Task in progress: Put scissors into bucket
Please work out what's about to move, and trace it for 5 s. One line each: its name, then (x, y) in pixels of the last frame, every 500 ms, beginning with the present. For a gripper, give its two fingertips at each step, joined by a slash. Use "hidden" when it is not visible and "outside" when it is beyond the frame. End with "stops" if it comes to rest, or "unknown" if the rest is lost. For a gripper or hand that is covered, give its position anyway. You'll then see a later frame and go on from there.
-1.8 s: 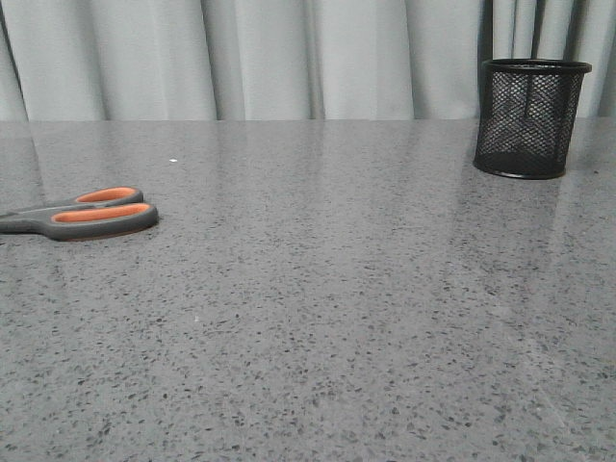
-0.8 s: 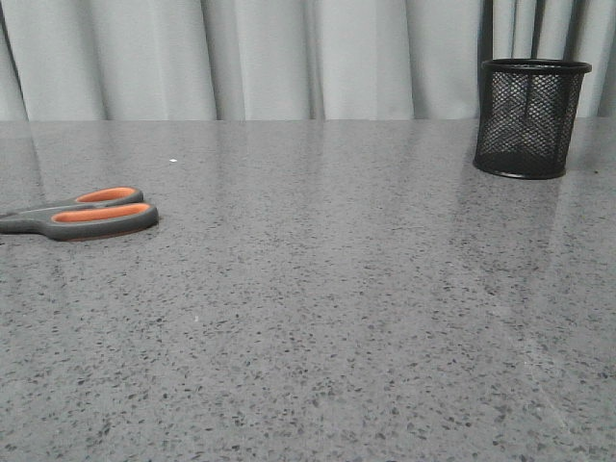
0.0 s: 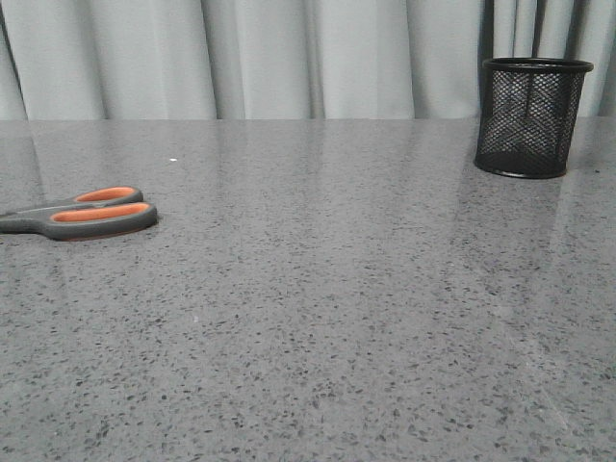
grey and orange scissors: (64, 216) (64, 216) (64, 216) (64, 216) (64, 216) (64, 216) (64, 216) (74, 191) hidden hidden hidden
robot's left gripper: outside outside outside outside outside (7, 190)/outside (16, 209)/outside (12, 212)/(1, 224) (81, 10)/(72, 21) outside outside

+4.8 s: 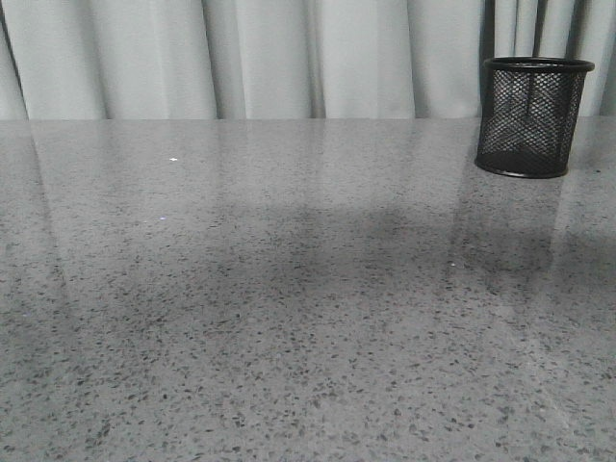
grey and orange scissors: hidden hidden hidden hidden hidden hidden (562, 42) (563, 66) stops

